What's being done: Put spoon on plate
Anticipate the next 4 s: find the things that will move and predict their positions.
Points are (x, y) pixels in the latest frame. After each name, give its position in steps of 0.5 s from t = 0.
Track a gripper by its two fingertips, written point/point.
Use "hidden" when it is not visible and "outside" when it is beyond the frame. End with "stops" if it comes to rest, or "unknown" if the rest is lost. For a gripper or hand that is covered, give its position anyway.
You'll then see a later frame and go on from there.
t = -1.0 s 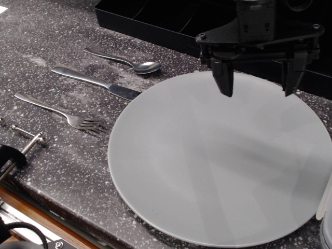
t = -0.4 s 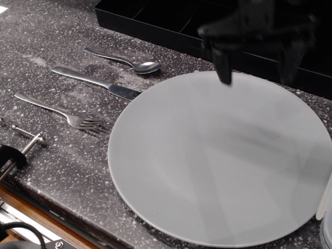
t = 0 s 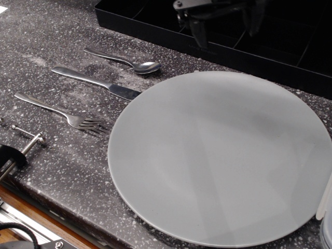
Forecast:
metal spoon: (130, 62) (130, 62) (130, 62) (130, 62) (130, 62) (130, 62) (132, 62) (134, 57) (148, 36)
black robot gripper: (205, 49)/(252, 36) (143, 21)/(177, 6) (104, 44)/(130, 26) (104, 61)/(128, 44) (114, 71)/(136, 56) (128, 76)/(146, 62) (136, 70)/(141, 65) (134, 63)/(139, 59) (150, 42)/(155, 38)

